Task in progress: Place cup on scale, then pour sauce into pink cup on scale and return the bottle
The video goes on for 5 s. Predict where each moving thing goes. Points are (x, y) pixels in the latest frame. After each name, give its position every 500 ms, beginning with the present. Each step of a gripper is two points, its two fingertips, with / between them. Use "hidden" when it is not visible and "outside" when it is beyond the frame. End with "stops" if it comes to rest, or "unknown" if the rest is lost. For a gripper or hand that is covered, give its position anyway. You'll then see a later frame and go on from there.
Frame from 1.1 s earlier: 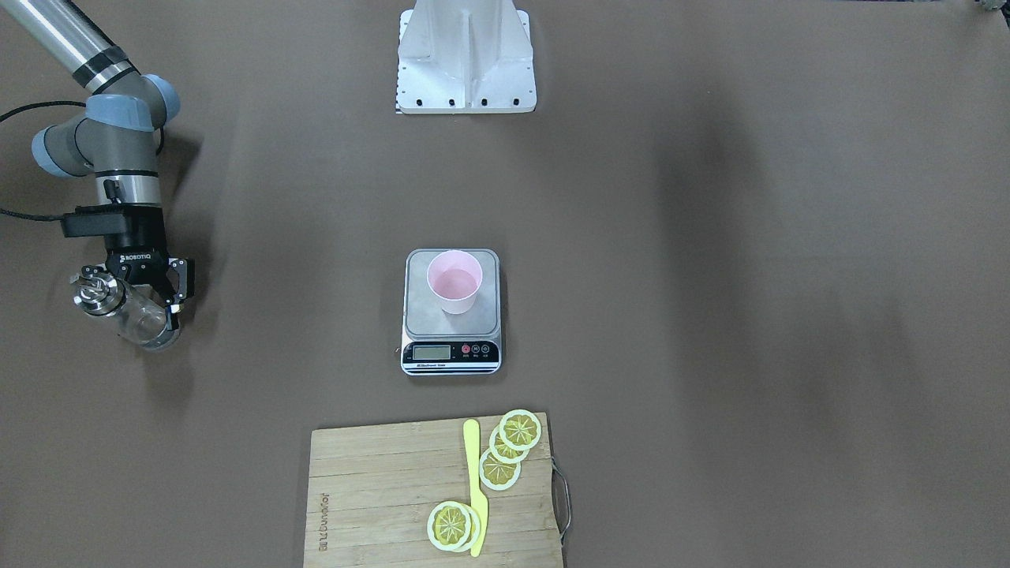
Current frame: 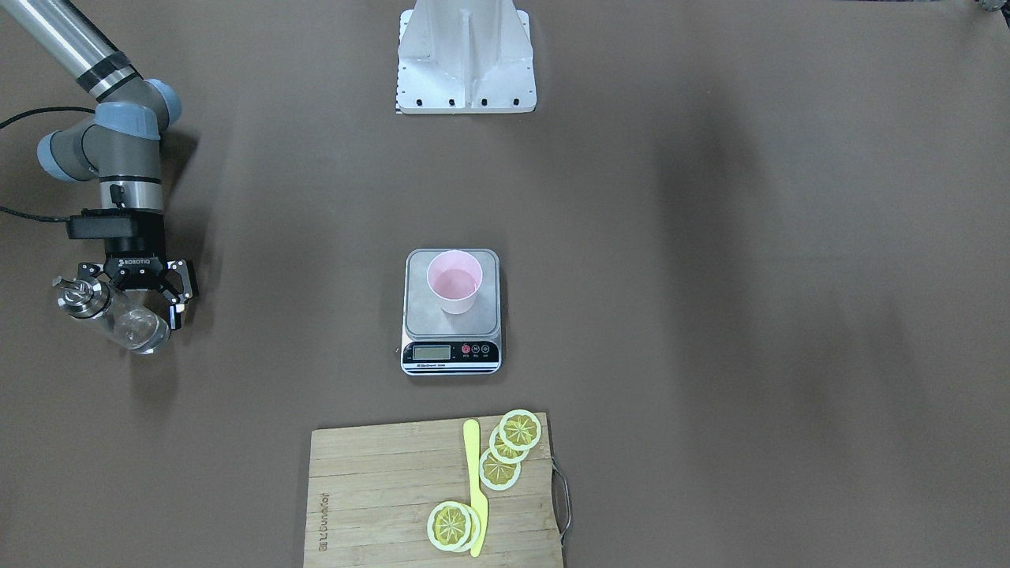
robot's right gripper: (173, 329)/(109, 333) (177, 319)/(112, 323) (176, 287)/(114, 295) (150, 265)/(86, 273) (108, 263)/(40, 270) (20, 280)/outside outside outside outside outside outside

